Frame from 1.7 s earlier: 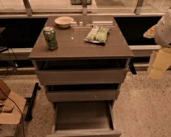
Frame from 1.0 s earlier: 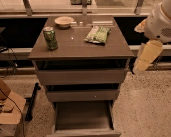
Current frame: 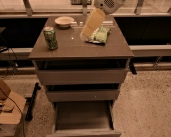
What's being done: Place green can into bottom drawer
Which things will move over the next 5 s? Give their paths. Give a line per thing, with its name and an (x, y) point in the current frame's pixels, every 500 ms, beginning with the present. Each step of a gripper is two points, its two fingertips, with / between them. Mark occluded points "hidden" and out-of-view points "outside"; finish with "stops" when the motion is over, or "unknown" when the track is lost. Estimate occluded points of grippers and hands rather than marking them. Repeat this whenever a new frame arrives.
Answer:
green soda can: (50, 38) (50, 38) (50, 38) (50, 38) (50, 38) (50, 38) (52, 37) (55, 35) (61, 38) (69, 51) (78, 75)
robot gripper: (83, 38)/(90, 10) (74, 42)/(81, 17) (65, 46)/(72, 24) (56, 50)/(67, 27) (50, 50)/(58, 28) (43, 45)/(51, 29) (43, 41)/(49, 29) (46, 37)/(52, 27) (50, 38)/(57, 28) (58, 52)/(65, 41) (68, 76)/(74, 65)

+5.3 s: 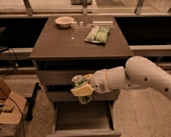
green soda can: (82, 89) (83, 90) (90, 95) (98, 101) (98, 103) (95, 102) (90, 102) (91, 103) (90, 105) (88, 106) (87, 108)
robot gripper: (72, 91)/(77, 80) (73, 91)/(79, 81) (81, 96)/(87, 86) (90, 101)/(95, 92) (91, 103)/(96, 94) (88, 103)/(93, 95) (84, 103)/(89, 96) (85, 104)/(89, 96) (84, 105)/(89, 98) (83, 107)/(88, 99) (81, 109)/(87, 101)

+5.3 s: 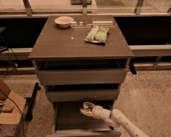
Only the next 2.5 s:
green soda can: (86, 109) (84, 111) (82, 114) (80, 113) (79, 111) (78, 110)
robot gripper: (81, 110)/(86, 102) (79, 113)/(84, 106) (76, 115)/(83, 109) (75, 119)/(83, 108) (74, 122)/(84, 108) (73, 125)/(85, 107)

